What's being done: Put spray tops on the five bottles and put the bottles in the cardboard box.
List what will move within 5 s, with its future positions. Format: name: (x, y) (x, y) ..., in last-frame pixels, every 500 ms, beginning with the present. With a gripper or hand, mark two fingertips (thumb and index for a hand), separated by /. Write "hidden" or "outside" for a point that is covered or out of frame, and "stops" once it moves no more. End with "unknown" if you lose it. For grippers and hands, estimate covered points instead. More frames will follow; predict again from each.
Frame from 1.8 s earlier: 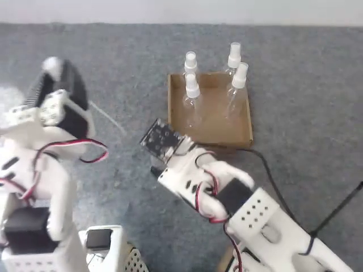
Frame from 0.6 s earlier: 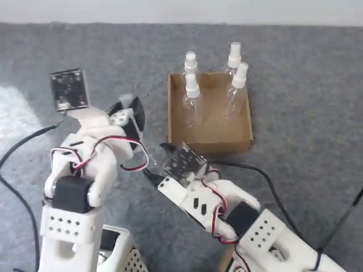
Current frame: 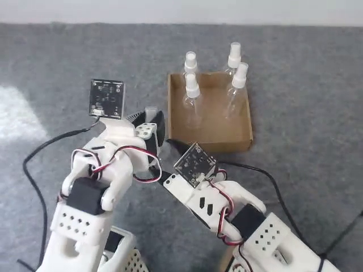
clear plastic bottle: (171, 158) (173, 156) (176, 152) (182, 142) (188, 132) (190, 107) (172, 97) (178, 101) (200, 100) (213, 106) (213, 115)
white spray top with tube: (154, 119) (155, 119) (157, 117) (166, 107) (175, 97) (181, 66) (161, 58) (169, 61) (195, 60) (211, 67) (212, 79)
left gripper: (144, 112)/(161, 110) (145, 113)/(162, 111) (143, 113)/(163, 112) (132, 114)/(158, 114) (122, 114)/(153, 115) (122, 120)/(153, 124) (139, 123)/(173, 136) (134, 125)/(161, 136) (124, 128)/(138, 131) (111, 131)/(117, 128) (101, 132)/(106, 129)
right gripper: (150, 167)/(167, 140) (153, 164)/(170, 137) (157, 158)/(174, 134) (163, 145)/(183, 124) (169, 132)/(193, 115) (171, 103)/(198, 90) (154, 93)/(180, 80) (160, 94)/(186, 82) (181, 90)/(208, 81) (194, 93)/(221, 85) (196, 102)/(222, 93)

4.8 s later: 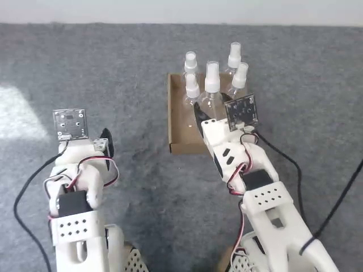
clear plastic bottle: (213, 114) (213, 116) (215, 118) (216, 121) (216, 124) (219, 124) (223, 123) (223, 121) (227, 120) (214, 130) (213, 131)
white spray top with tube: (212, 78) (213, 79) (214, 85) (215, 91) (215, 96) (223, 98) (236, 98) (238, 95) (244, 94) (261, 112) (260, 112)
right gripper: (196, 102)/(222, 93) (196, 101)/(222, 92) (199, 106)/(224, 98) (201, 112)/(224, 104) (202, 117)/(224, 108) (204, 118)/(230, 110) (208, 119)/(237, 112) (208, 119)/(238, 111) (210, 117)/(241, 110) (209, 124)/(244, 110) (230, 141)/(238, 138)

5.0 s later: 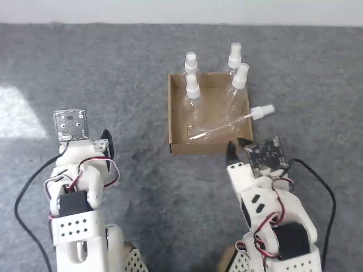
left gripper: (102, 133)/(106, 130) (93, 134)/(106, 131) (85, 135)/(106, 133) (86, 135)/(106, 132) (88, 137)/(107, 134) (112, 169)/(118, 167) stops
right gripper: (230, 141)/(238, 138) (236, 153)/(242, 150) (242, 165)/(247, 163) (235, 149)/(240, 148) (235, 161)/(241, 158) (234, 168)/(240, 165) (235, 173)/(240, 170) (238, 146)/(251, 144) (229, 136)/(246, 137) (221, 127)/(242, 131) (216, 122)/(237, 129)

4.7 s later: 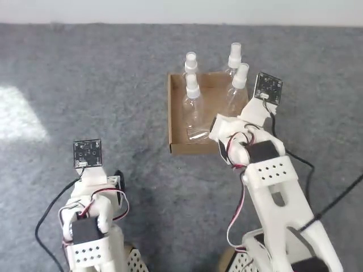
clear plastic bottle: (213, 131) (213, 131) (212, 131) (210, 131) (209, 131) (209, 131) (209, 131) (208, 130) (207, 131) stops
right gripper: (217, 124)/(240, 128) (215, 121)/(236, 130) (213, 120)/(231, 133) (212, 121)/(228, 135) (213, 121)/(228, 135) (212, 121)/(227, 136) (212, 122)/(226, 136) (212, 122)/(225, 136) (212, 122)/(225, 136) (215, 122)/(225, 134) (217, 123)/(226, 132)

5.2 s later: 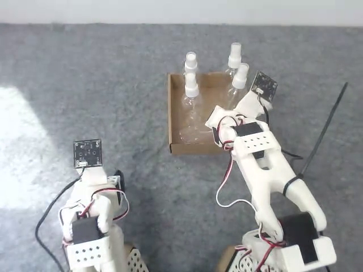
clear plastic bottle: (205, 133) (204, 133) (203, 133) (202, 133) (200, 133) stops
white spray top with tube: (259, 110) (258, 108) (258, 108) (257, 106) (257, 104) hidden hidden hidden (255, 100) stops
right gripper: (218, 123)/(226, 132) (217, 124)/(225, 132) (217, 124)/(225, 132) (218, 123)/(225, 131) (219, 122)/(225, 130) (222, 127)/(229, 132) (226, 131)/(232, 134) (234, 143)/(241, 143) (256, 172)/(262, 172) (254, 167)/(260, 165) (255, 167)/(260, 165)

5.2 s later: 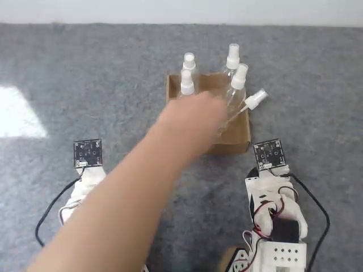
clear plastic bottle: (198, 133) hidden hidden (242, 144) (234, 164) stops
white spray top with tube: (255, 100) (255, 100) (257, 104) (283, 132) stops
right gripper: (255, 167)/(260, 165) (255, 167)/(260, 165) (255, 167)/(260, 165) (255, 167)/(260, 165) (255, 167)/(260, 165) (255, 167)/(260, 165) (255, 167)/(260, 165) (256, 164)/(263, 163) (255, 154)/(270, 154) (237, 164)/(258, 168) (234, 164)/(252, 175)
human hand: (214, 135)/(222, 112) (212, 142)/(220, 124) (220, 135)/(228, 116) (248, 155)/(252, 127) (236, 168)/(246, 142) outside outside outside outside outside outside

